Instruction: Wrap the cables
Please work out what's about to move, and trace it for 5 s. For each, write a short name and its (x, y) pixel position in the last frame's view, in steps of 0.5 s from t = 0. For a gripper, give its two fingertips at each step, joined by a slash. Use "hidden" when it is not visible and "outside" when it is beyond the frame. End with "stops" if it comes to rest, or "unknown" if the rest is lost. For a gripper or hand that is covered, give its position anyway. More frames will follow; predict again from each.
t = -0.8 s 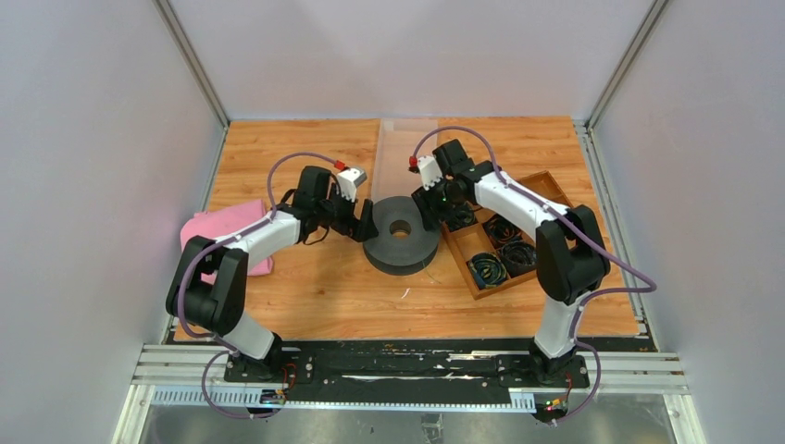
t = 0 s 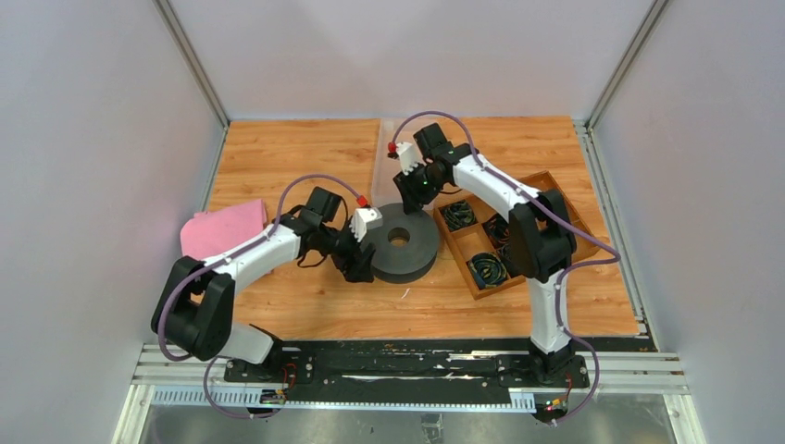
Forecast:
dark grey cable spool: (400, 243) (399, 248) (399, 248) (400, 247) (402, 245) (405, 244) (426, 268) (428, 278) (427, 280) (426, 279) (409, 263)
robot's left gripper: (363, 260)/(374, 279) (359, 248)/(368, 277) (362, 207)/(383, 226) (363, 219)/(380, 232) (365, 228)/(378, 238) (372, 229)/(386, 237) (398, 250)/(408, 261) (388, 244)/(405, 261) (364, 214)/(387, 232) (328, 186)/(356, 199) (326, 187)/(354, 200)
robot's right gripper: (405, 213)/(412, 206) (415, 218)/(422, 210) (433, 249)/(440, 240) (432, 245)/(438, 238) (430, 238)/(435, 233) (435, 231)/(440, 227) (423, 215)/(426, 211) (438, 214)/(444, 206) (449, 283)/(454, 260) (434, 321)/(427, 291) (410, 298)/(407, 273)

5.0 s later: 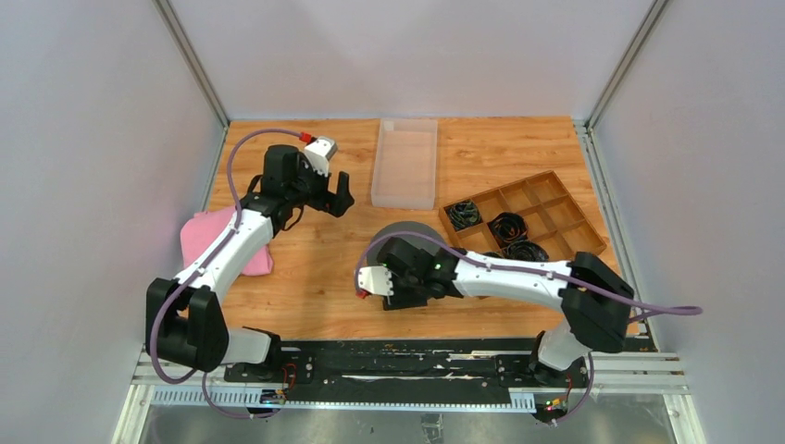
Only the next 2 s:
dark grey cable spool: (407, 261) (401, 243) stops
robot's left gripper: (326, 187)/(354, 200) (317, 183)/(346, 197) (313, 182)/(343, 195) (291, 175)/(325, 184) (269, 160)/(307, 167)
robot's right gripper: (408, 296)/(405, 272) (385, 272)/(389, 253) (393, 275)/(398, 246) (450, 206)/(472, 187) (491, 177)/(526, 164)

